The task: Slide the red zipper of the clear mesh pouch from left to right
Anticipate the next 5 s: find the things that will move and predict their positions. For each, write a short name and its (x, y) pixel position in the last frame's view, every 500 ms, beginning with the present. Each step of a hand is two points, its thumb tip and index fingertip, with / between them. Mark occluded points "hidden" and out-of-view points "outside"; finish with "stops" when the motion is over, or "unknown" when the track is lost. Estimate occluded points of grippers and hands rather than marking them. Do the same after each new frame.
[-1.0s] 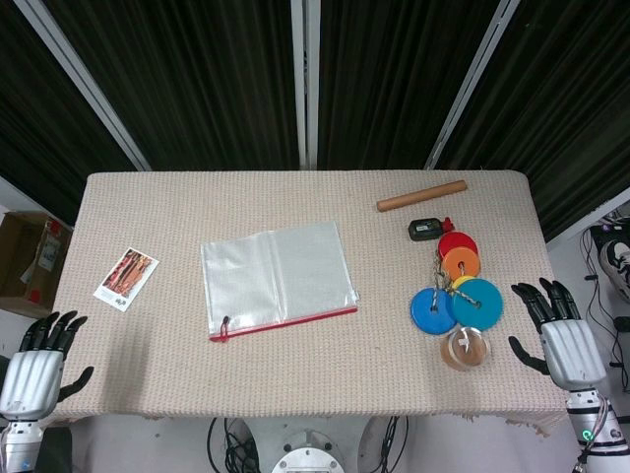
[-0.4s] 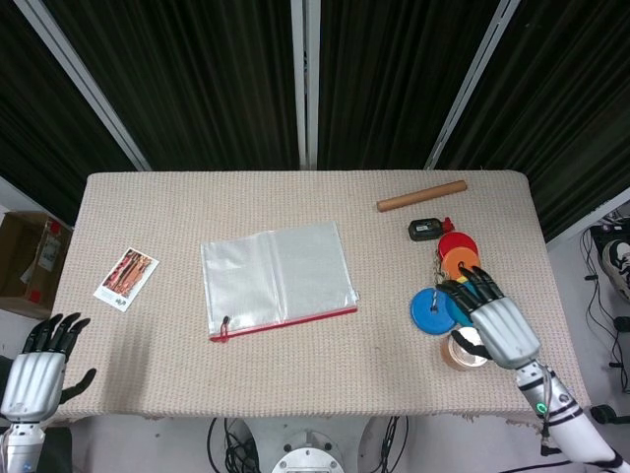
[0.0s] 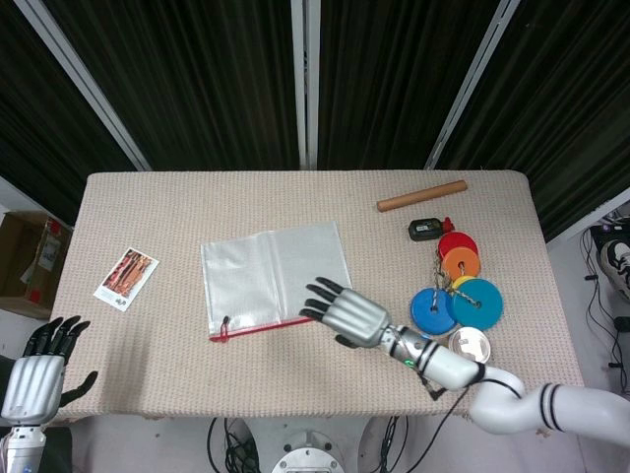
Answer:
clear mesh pouch with red zipper: (277, 279) (277, 279) (277, 279) (277, 279) (277, 279) (281, 276) (287, 272) (287, 271) (288, 270) (286, 269) (278, 271)
left robot hand: (96, 372)/(90, 322) (96, 376)/(90, 326) (96, 381)/(88, 332) (96, 382)/(87, 332) (106, 377)/(100, 327) (166, 353)/(165, 306) (230, 330)/(231, 293) (240, 316)/(237, 294) (240, 313)/(240, 301) (240, 314)/(239, 303) (234, 312)/(232, 304)
right robot hand: (336, 338)/(300, 312) (231, 332)/(218, 322) (217, 333)/(202, 325) (216, 332)/(204, 324) (217, 331)/(206, 324) (226, 323)/(214, 316) (243, 306)/(230, 297) (244, 305)/(232, 294) (245, 305)/(233, 294) (250, 308)/(238, 297) (261, 310)/(250, 299)

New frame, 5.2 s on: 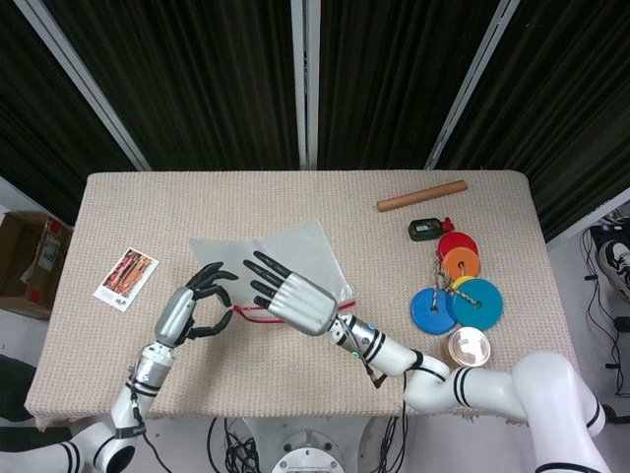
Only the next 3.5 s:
clear mesh pouch with red zipper: (276, 271) (273, 270) (273, 272) (278, 273) (280, 271) (286, 271) (307, 269) (307, 269)
left robot hand: (231, 311)/(229, 305) (230, 308)/(228, 302) (221, 304)/(220, 298) (208, 300)/(207, 294) (202, 300)/(200, 294) (200, 308)/(198, 293) (173, 328)/(170, 277) (89, 339)/(79, 287)
right robot hand: (266, 311)/(255, 301) (260, 314)/(248, 305) (281, 313)/(270, 305) (332, 305)/(322, 296) (374, 301)/(365, 291) (391, 304)/(379, 287) (430, 315)/(409, 264) (496, 310)/(500, 254)

